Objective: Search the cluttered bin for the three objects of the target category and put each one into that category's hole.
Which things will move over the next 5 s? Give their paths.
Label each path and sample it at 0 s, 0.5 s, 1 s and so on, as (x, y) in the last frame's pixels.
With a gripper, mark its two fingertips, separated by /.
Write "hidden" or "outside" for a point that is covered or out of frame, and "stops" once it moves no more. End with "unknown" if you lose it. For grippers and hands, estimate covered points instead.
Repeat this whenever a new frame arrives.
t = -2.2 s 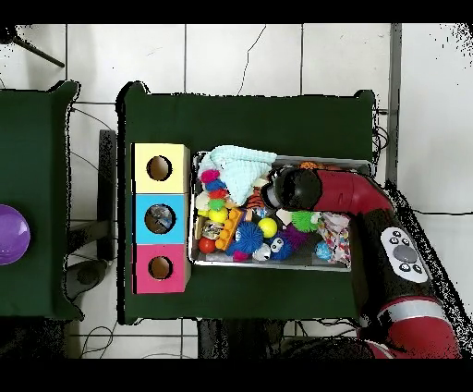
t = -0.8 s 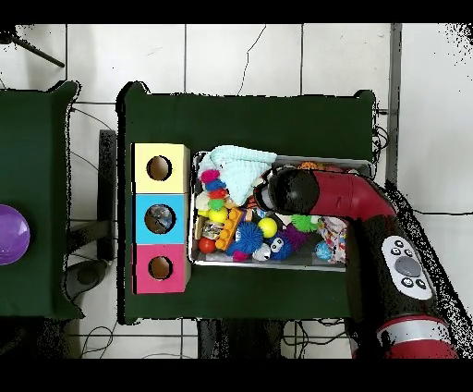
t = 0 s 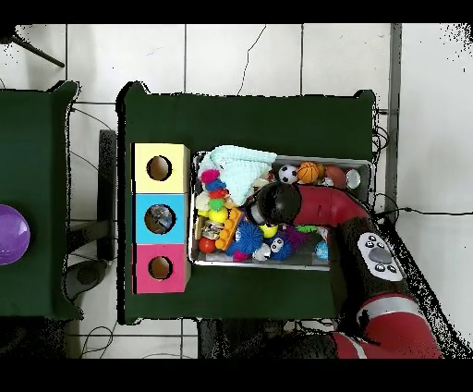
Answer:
green spiky ball: (305, 219) (306, 219) (308, 219) (314, 223) (318, 225) stops
gripper: (265, 201)/(272, 213) (266, 203)/(273, 214) (270, 199)/(277, 211) (275, 194)/(281, 207) (280, 198)/(280, 198) (278, 196)/(278, 196) (280, 197)/(280, 197) (293, 213)/(293, 213) (298, 209)/(298, 209) (303, 209)/(303, 209) (305, 210)/(305, 210)

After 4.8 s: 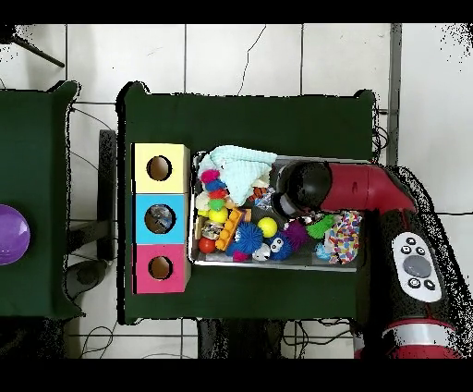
gripper: (304, 210)/(304, 210) (306, 213)/(306, 213) (310, 217)/(310, 217) (315, 212)/(321, 220) (318, 212)/(326, 224) (316, 210)/(322, 223) (308, 217)/(313, 231) (302, 196)/(308, 210) (294, 173)/(300, 187) (284, 169)/(289, 183) (276, 165)/(281, 179)

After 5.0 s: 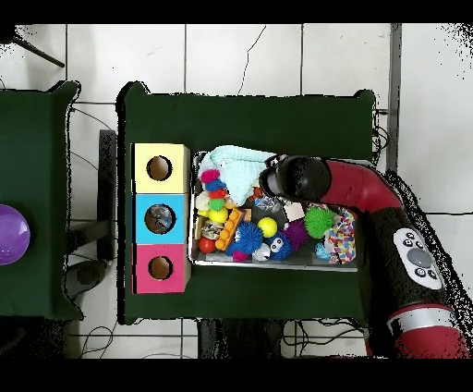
gripper: (276, 165)/(281, 179) (266, 171)/(272, 184) (260, 188)/(267, 199) (267, 193)/(274, 205) (270, 187)/(276, 199) (276, 185)/(281, 197) (273, 183)/(279, 194) (275, 187)/(276, 188) (276, 183)/(277, 184) (269, 185)/(270, 187) (275, 188)/(275, 190)

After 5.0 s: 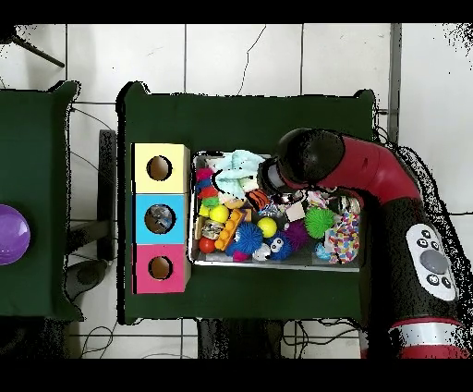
light blue and cream cloth: (242, 174) (246, 177) (258, 185) (278, 196) (293, 201) (303, 209) (311, 212) (312, 212) stops
orange black-striped toy: (259, 198) (268, 203) (291, 219) (311, 231) (324, 240) (336, 248) (344, 251) (344, 248) (343, 232) hidden hidden
gripper: (275, 188)/(276, 190) (284, 192)/(284, 193) (305, 206)/(306, 207) (329, 219)/(330, 221) (339, 229)/(340, 230) (357, 236)/(357, 238) (365, 241)/(365, 243) (363, 237)/(364, 238) (358, 211)/(359, 212) (344, 216)/(345, 217) (336, 216)/(339, 221)

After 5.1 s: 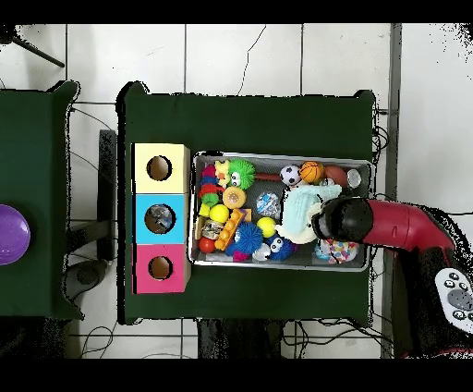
gripper: (336, 214)/(340, 223) (334, 211)/(341, 224) (335, 203)/(342, 216) (340, 192)/(348, 206) (352, 184)/(360, 199) (345, 171)/(351, 187) (326, 163)/(332, 178) (301, 156)/(308, 171) (277, 150)/(285, 165) (270, 146)/(278, 160) (269, 160)/(276, 173)

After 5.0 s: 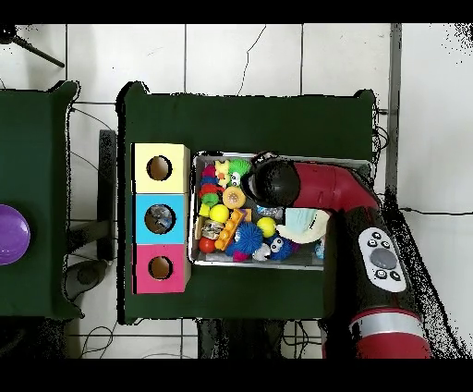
gripper: (269, 161)/(276, 174) (273, 173)/(280, 186) (275, 186)/(282, 198) (274, 191)/(280, 203) (283, 194)/(289, 206) (287, 191)/(292, 204) (297, 179)/(300, 194) (286, 179)/(290, 193) (256, 182)/(263, 195) (258, 187)/(265, 200) (270, 197)/(276, 210)

